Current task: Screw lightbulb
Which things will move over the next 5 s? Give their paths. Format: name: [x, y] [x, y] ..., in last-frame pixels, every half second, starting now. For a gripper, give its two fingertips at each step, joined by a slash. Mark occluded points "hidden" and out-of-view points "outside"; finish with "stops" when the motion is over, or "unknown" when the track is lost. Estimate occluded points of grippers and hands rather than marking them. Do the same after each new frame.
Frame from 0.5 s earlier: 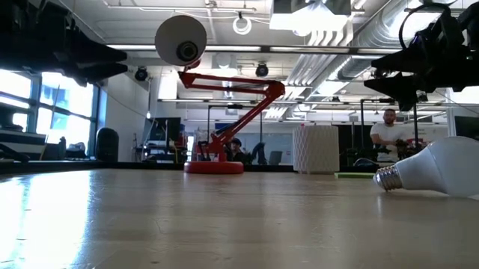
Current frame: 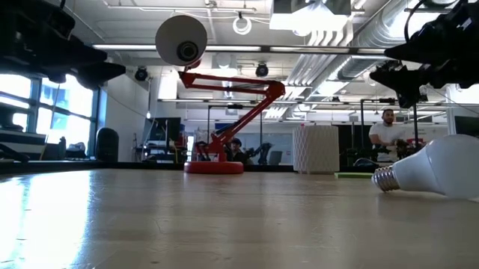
robot's right gripper: [383, 57]/[370, 78] [383, 58]/[369, 77] [369, 71]/[364, 77] stops

